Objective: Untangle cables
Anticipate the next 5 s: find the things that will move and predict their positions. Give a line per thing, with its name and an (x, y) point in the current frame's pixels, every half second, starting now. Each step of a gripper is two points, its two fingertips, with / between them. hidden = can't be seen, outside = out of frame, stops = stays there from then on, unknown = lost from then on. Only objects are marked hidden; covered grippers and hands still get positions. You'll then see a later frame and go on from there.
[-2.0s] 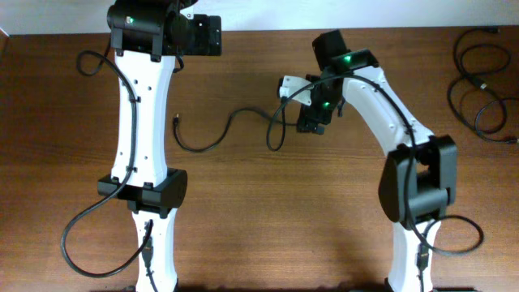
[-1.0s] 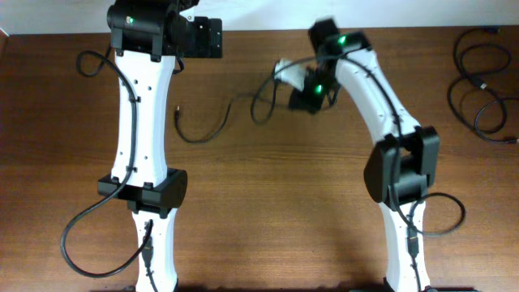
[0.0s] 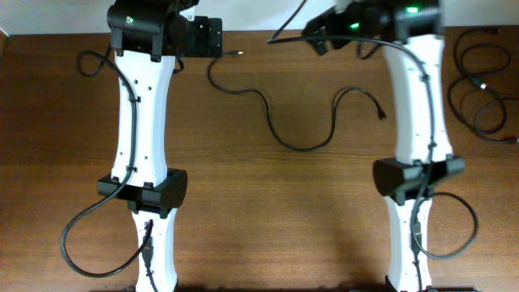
short black cable: (287, 114) (287, 114) (290, 111) (298, 101) (438, 93) (448, 91) (483, 166) (485, 162) (474, 213) stops
robot's left gripper: (167, 41)/(214, 41) (98, 44)/(146, 34) (102, 45)/(150, 35) (103, 47)/(150, 38) (109, 47)/(156, 38) (112, 47)/(158, 37) (112, 46)/(158, 36) (114, 47)/(160, 37) (114, 47)/(160, 37) (118, 47)/(164, 38) (124, 43)/(170, 35)
robot's right gripper: (303, 36)/(335, 15) (247, 75)/(272, 54) (253, 105)/(275, 89) (278, 81)/(278, 81) (475, 45)/(475, 45) (511, 75)/(511, 75) outside outside outside outside (494, 122)/(513, 153)

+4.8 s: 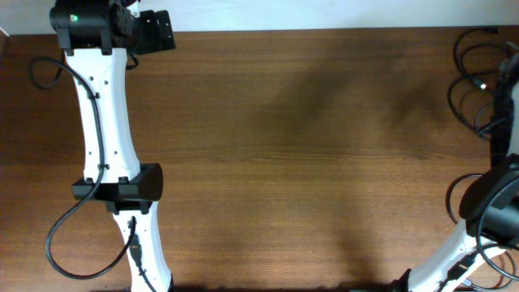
short black cable: (474, 213) (474, 213) (474, 213) (474, 213) (474, 213) (474, 213) (475, 211) (478, 204) (480, 195) (478, 201) (477, 207)
robot's left gripper: (120, 46)/(166, 37) (133, 39)/(180, 33) (134, 41)/(180, 36) (134, 50)/(180, 45) (134, 50)/(180, 46) (134, 50)/(180, 46) (134, 50)/(180, 46) (134, 50)/(180, 46) (134, 49)/(180, 47) (135, 49)/(182, 47) (142, 48)/(189, 47)
robot's right gripper: (507, 152)/(510, 185) (358, 97)/(396, 89) (413, 11)/outside (476, 97)/(517, 122) outside/(495, 259) outside/(494, 276) (517, 268)/(497, 275) (514, 234)/(492, 248) outside/(509, 245) outside outside

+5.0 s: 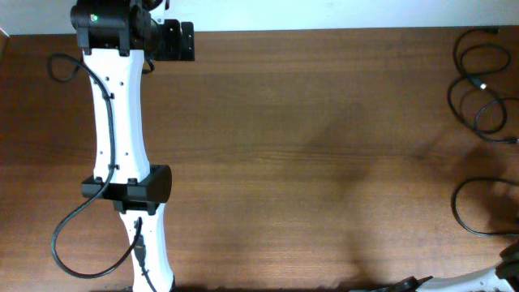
short black cable: (477, 207) (475, 192) (473, 176) (472, 170) stops
robot's left gripper: (142, 48)/(189, 47) (142, 48)/(189, 47) (144, 48)/(190, 48) (144, 48)/(190, 47) (144, 47)/(190, 47) (144, 48)/(190, 47) outside (88, 98)/(149, 96) (118, 161)/(171, 164) (134, 169)/(180, 170) (141, 179)/(183, 178)
robot's right gripper: outside outside (517, 172)/outside (451, 37)/(482, 53) (345, 35)/(388, 25) (346, 39)/(389, 30) stops

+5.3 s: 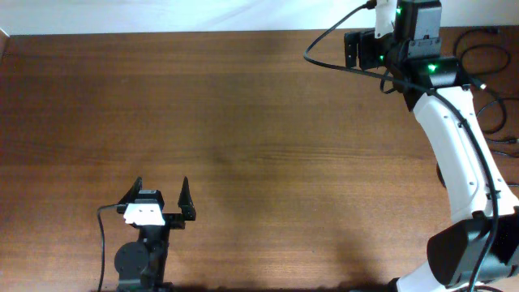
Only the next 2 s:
robot's right gripper: (346, 40)/(389, 30) (365, 11)/(417, 0) (412, 81)/(478, 74) (396, 163)/(449, 162) (379, 176)/(423, 174)

